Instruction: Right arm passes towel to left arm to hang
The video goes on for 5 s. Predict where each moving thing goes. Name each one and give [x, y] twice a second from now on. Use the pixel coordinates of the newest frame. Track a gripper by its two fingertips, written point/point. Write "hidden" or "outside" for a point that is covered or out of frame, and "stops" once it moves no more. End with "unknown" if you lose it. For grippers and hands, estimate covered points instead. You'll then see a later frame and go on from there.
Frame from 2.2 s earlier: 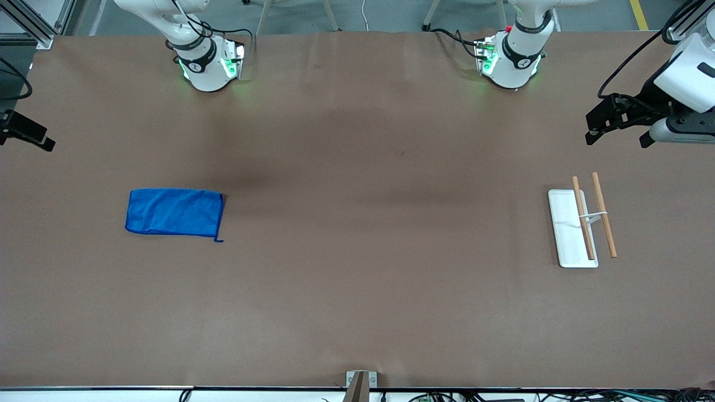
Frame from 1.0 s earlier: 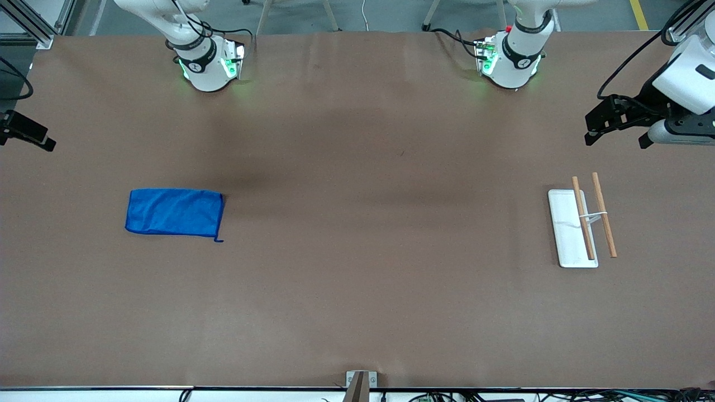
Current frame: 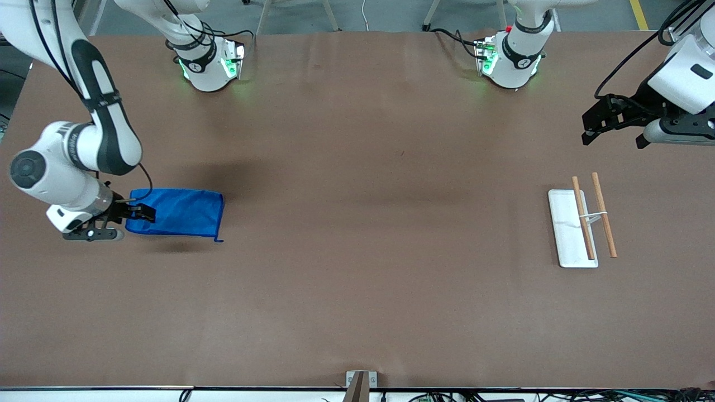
blue towel: [174, 212] [174, 212] [174, 212] [175, 213] [177, 213] [190, 211] [230, 203] [301, 173] [369, 145] [401, 124] [412, 109]
robot's left gripper: [585, 142]/[635, 145] [586, 142]/[635, 145] [586, 142]/[635, 145] [586, 142]/[635, 145] [586, 142]/[635, 145] [585, 146]/[634, 149] [570, 150]/[618, 155] [518, 149]/[558, 160] [466, 145]/[494, 160] [452, 135]/[465, 151] [454, 125]/[454, 138]
robot's right gripper: [122, 220]/[152, 219] [139, 219]/[165, 218] [147, 215]/[168, 215] [152, 216]/[166, 216] [162, 214]/[163, 214] [145, 211]/[146, 211] [204, 198]/[205, 198] [297, 167]/[298, 167] [364, 143]/[365, 143] [402, 114]/[402, 114] [413, 100]/[413, 100]

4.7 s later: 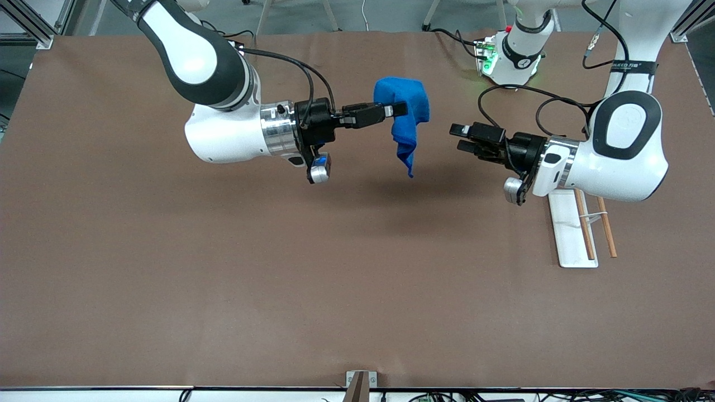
blue towel: [406, 114] [416, 107] [425, 106] [428, 103] [431, 104] [433, 106] [435, 130] [467, 163] [498, 183] [530, 196] [573, 210]
robot's left gripper: [451, 130]/[459, 144] [452, 124]/[449, 138] [446, 127]/[438, 140] [433, 127]/[425, 140] [431, 129]/[429, 134] [437, 133]/[436, 133] [441, 135]/[441, 135] [475, 147]/[475, 147] [517, 161]/[517, 162] [552, 184]/[552, 184] [604, 199]/[604, 198]
robot's right gripper: [407, 107]/[407, 107] [419, 98]/[419, 98] [429, 91]/[429, 91] [433, 89]/[433, 89] [435, 88]/[435, 88] [435, 89]/[435, 89] [418, 125]/[421, 125] [349, 178]/[361, 178] [263, 208]/[287, 211] [136, 212]/[169, 219] [52, 184]/[92, 191]

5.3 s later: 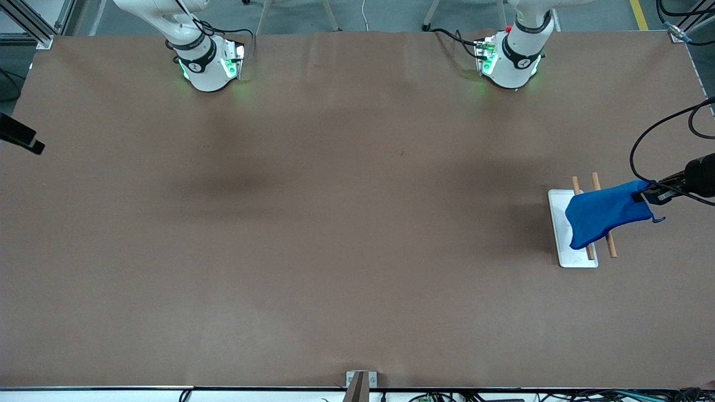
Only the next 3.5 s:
blue towel: [604, 212] [602, 214] [593, 215] [585, 217] stops
robot's left gripper: [634, 198]/[634, 198] [654, 199]/[654, 199] [651, 208]/[665, 196] [653, 208]/[686, 200] [624, 195]/[667, 197] [603, 124]/[652, 126] [594, 120]/[642, 122] [588, 136]/[636, 138]

